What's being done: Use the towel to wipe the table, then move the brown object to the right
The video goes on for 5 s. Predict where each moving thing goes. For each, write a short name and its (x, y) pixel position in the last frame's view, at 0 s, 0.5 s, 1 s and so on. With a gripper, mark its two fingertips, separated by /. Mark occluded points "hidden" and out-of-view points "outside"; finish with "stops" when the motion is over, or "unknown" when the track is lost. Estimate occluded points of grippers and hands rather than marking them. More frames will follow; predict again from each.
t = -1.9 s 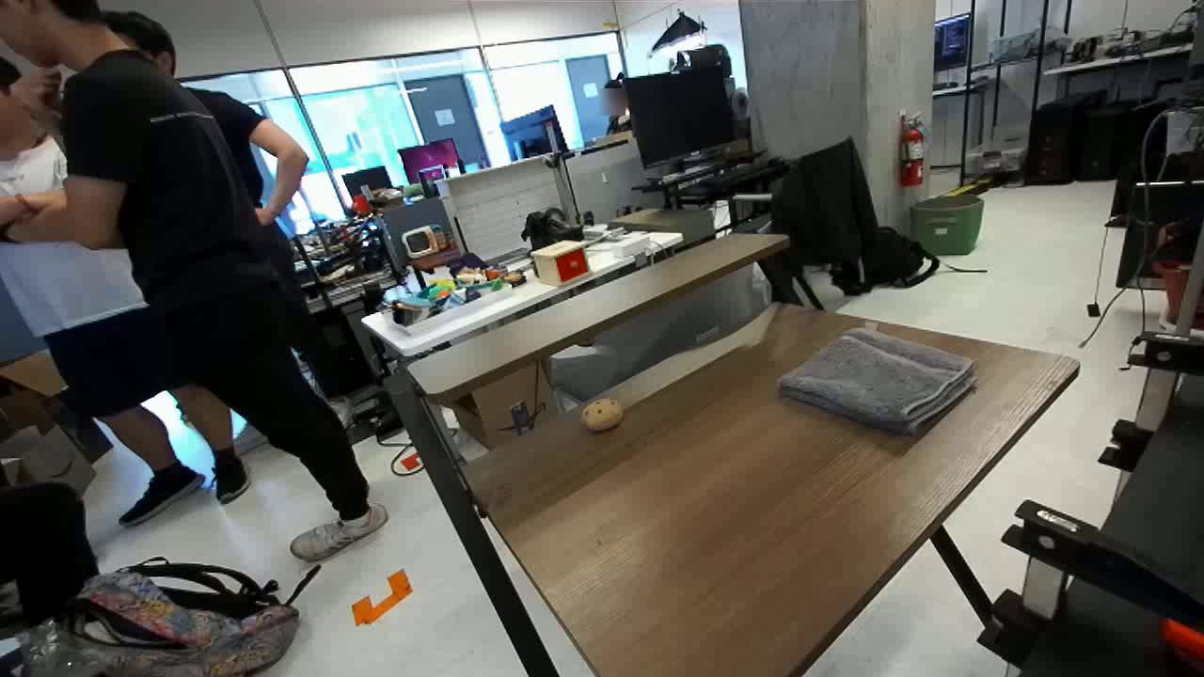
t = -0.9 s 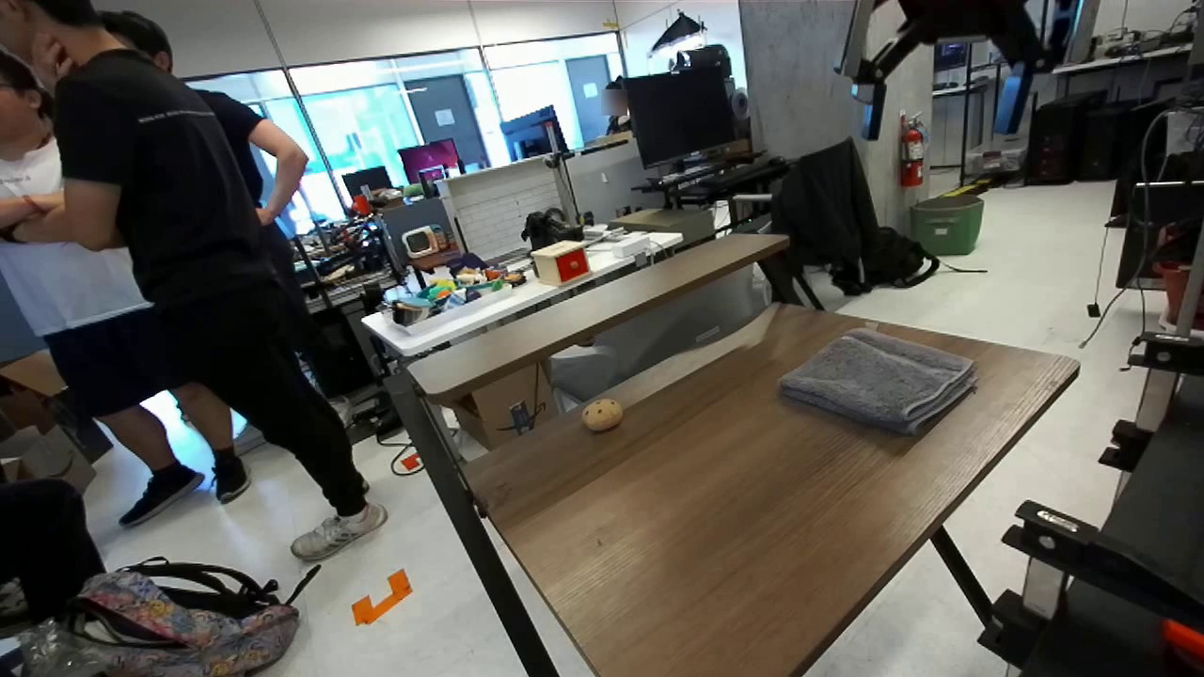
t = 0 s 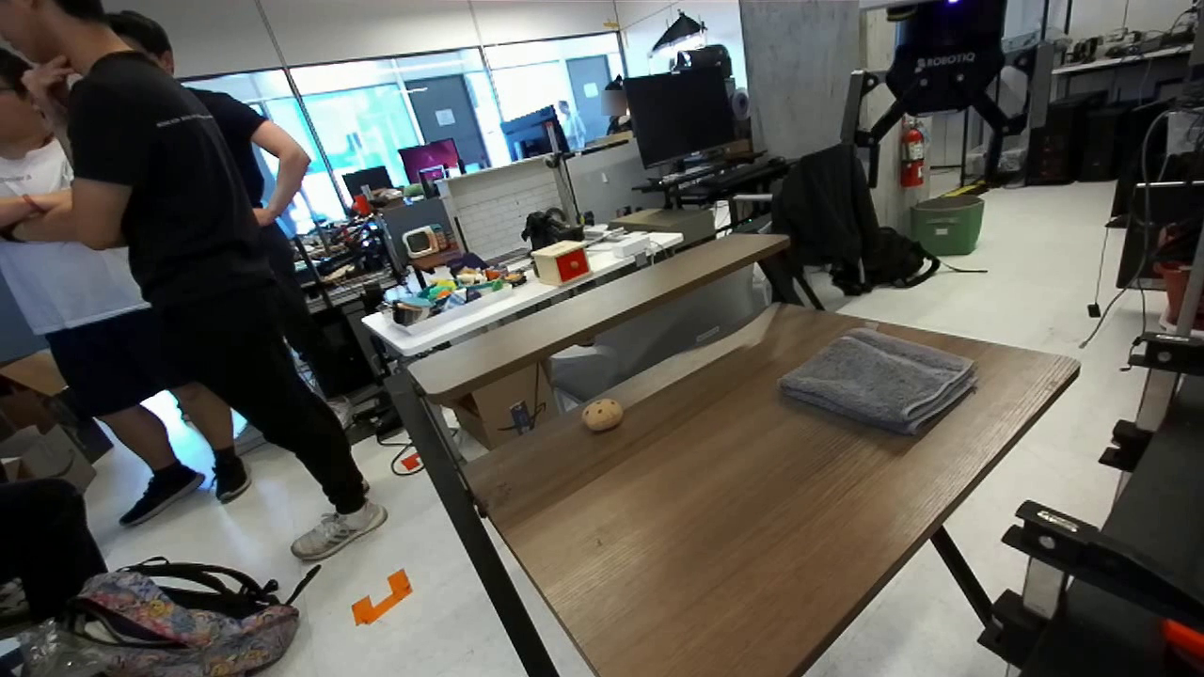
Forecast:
gripper: (985, 178)/(878, 185) (965, 266)/(875, 263) (985, 279)/(890, 284) (1092, 258)/(971, 281) (1089, 262)/(969, 285) (1119, 241)/(1013, 272) (1068, 246)/(976, 276) (946, 297)/(869, 302) (945, 314)/(868, 319) (911, 317)/(839, 320) (909, 386)/(838, 387)

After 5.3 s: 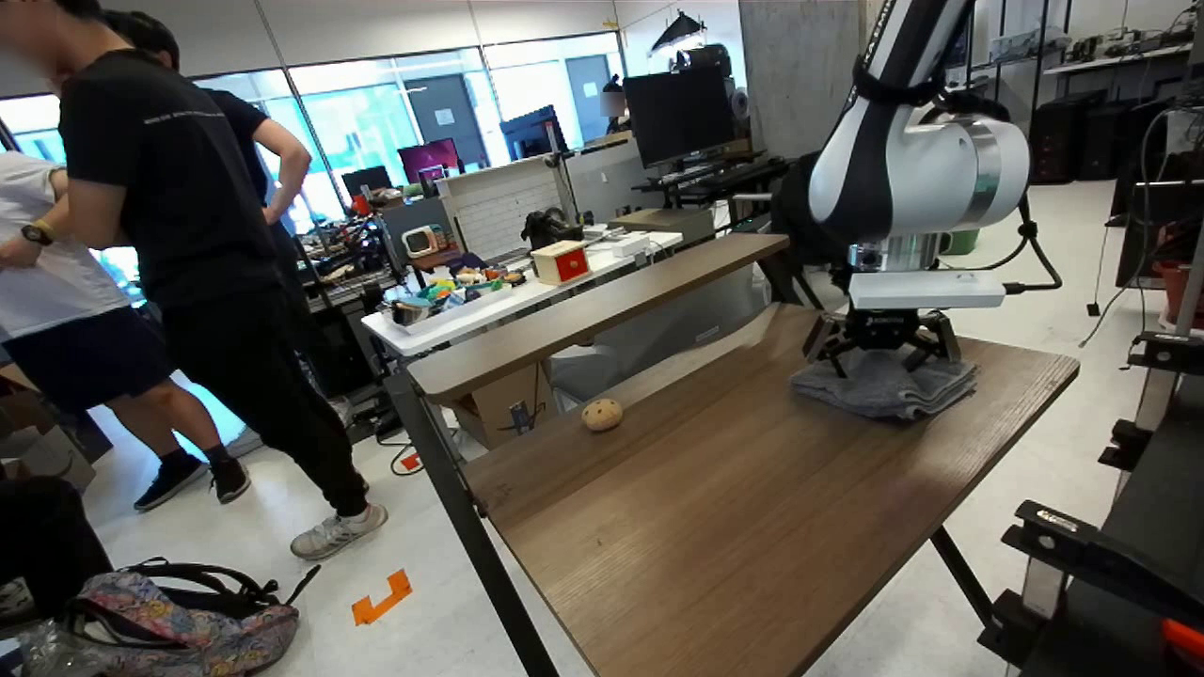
gray folded towel: (882, 380) (867, 362) (852, 338) (791, 341) (766, 360) (805, 370) (880, 367) (936, 369) (914, 392) (885, 423) (847, 404)
gripper: (910, 391)/(840, 392) (897, 352)/(833, 350) (877, 350)/(817, 343) (801, 347)/(749, 331) (796, 361)/(742, 345) (790, 422)/(726, 407) (881, 411)/(810, 403) (974, 378)/(900, 380) (939, 408)/(866, 409) (914, 433)/(840, 436) (873, 405)/(807, 408)

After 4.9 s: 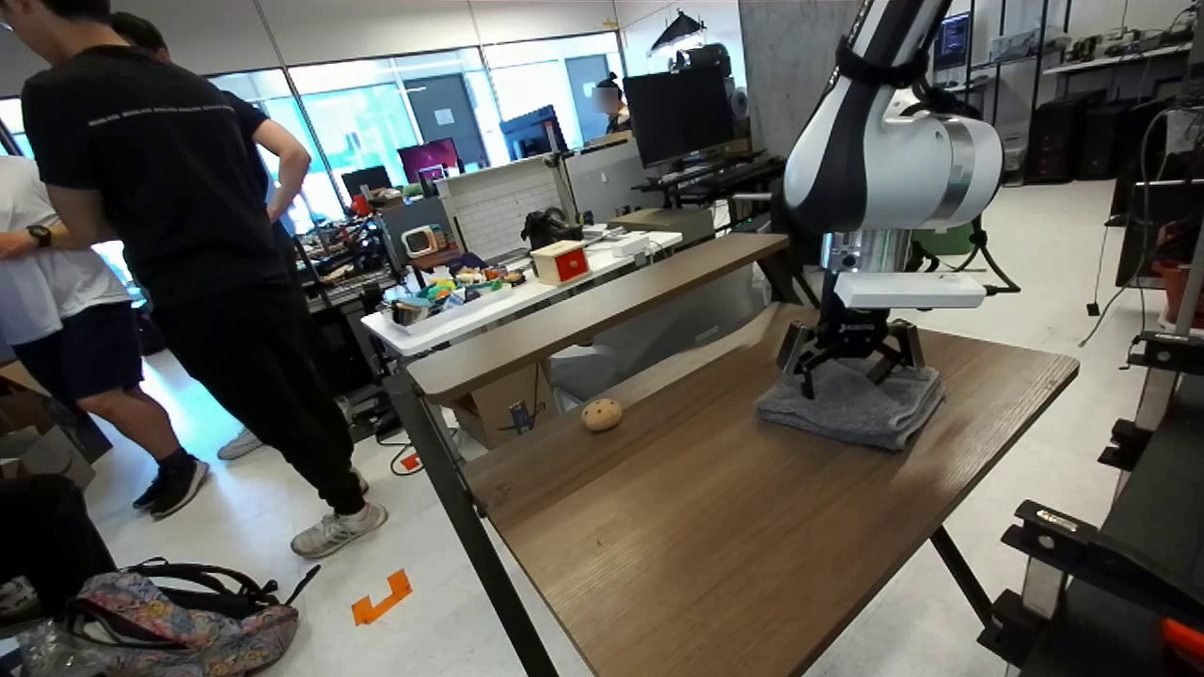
gray folded towel: (850, 401) (827, 424) (789, 472) (770, 470) (745, 486) (708, 536) (700, 540) (754, 466) (807, 422) (795, 451) (770, 475)
gripper: (876, 403)/(810, 405) (851, 427)/(786, 432) (801, 478)/(736, 486) (798, 464)/(734, 471) (767, 471)/(702, 472) (721, 533)/(648, 542) (716, 540)/(641, 553) (782, 451)/(717, 459) (828, 421)/(764, 428) (823, 450)/(757, 462) (786, 447)/(721, 461)

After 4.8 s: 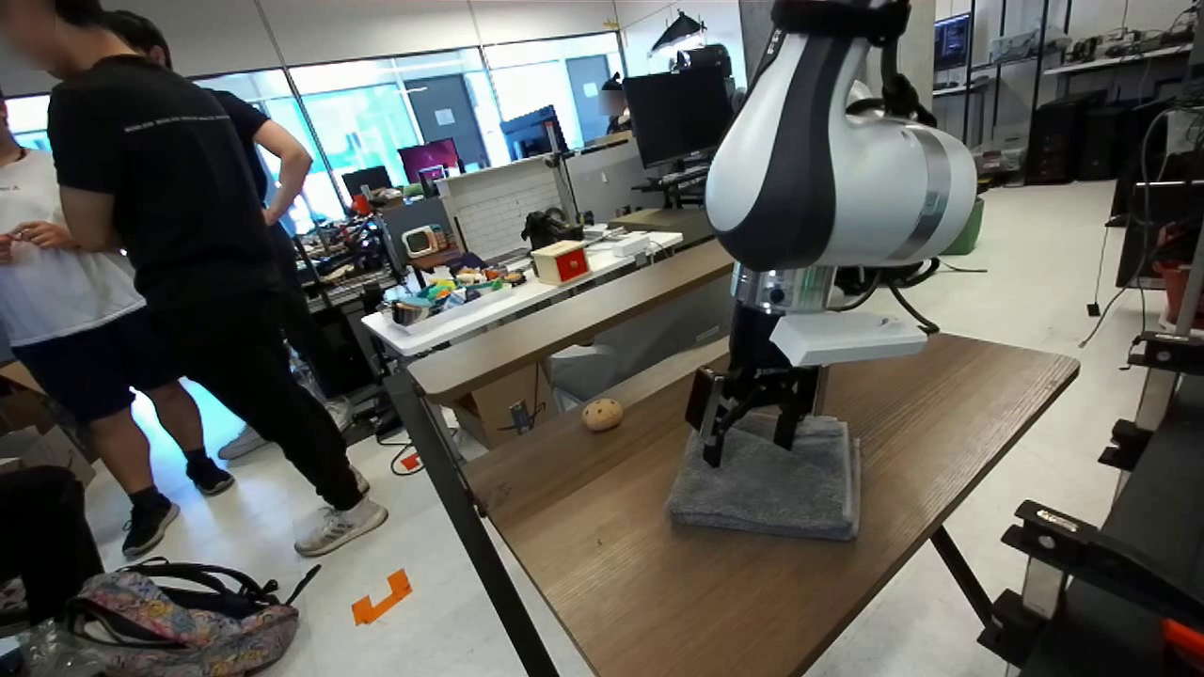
brown plush potato: (602, 414) (602, 414) (602, 414) (602, 414) (602, 414) (602, 414) (602, 414) (602, 414) (602, 414) (607, 401) (622, 365)
gripper: (780, 448)/(716, 462) (784, 446)/(721, 460) (723, 415)/(658, 426) (715, 408)/(649, 417) (694, 361)/(644, 386) (682, 360)/(636, 390) (649, 366)/(609, 400) (625, 365)/(584, 398) (617, 376)/(575, 406) (618, 403)/(579, 429) (611, 409)/(596, 418)

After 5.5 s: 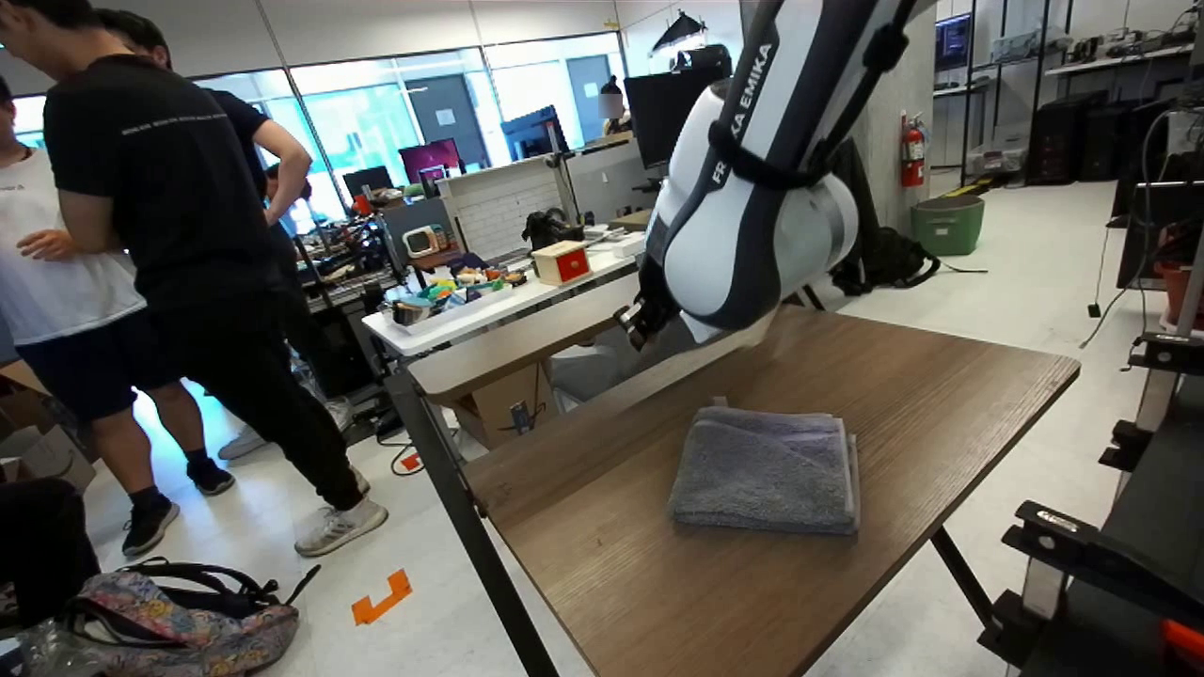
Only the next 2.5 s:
brown plush potato: (638, 325) (697, 325) (756, 324) (803, 327) (795, 342) (757, 358)
gripper: (645, 339)/(638, 343) (759, 253)/(752, 258) (830, 344)/(823, 349) (815, 331)/(808, 335) (820, 344)/(791, 358) (757, 330)/(707, 352)

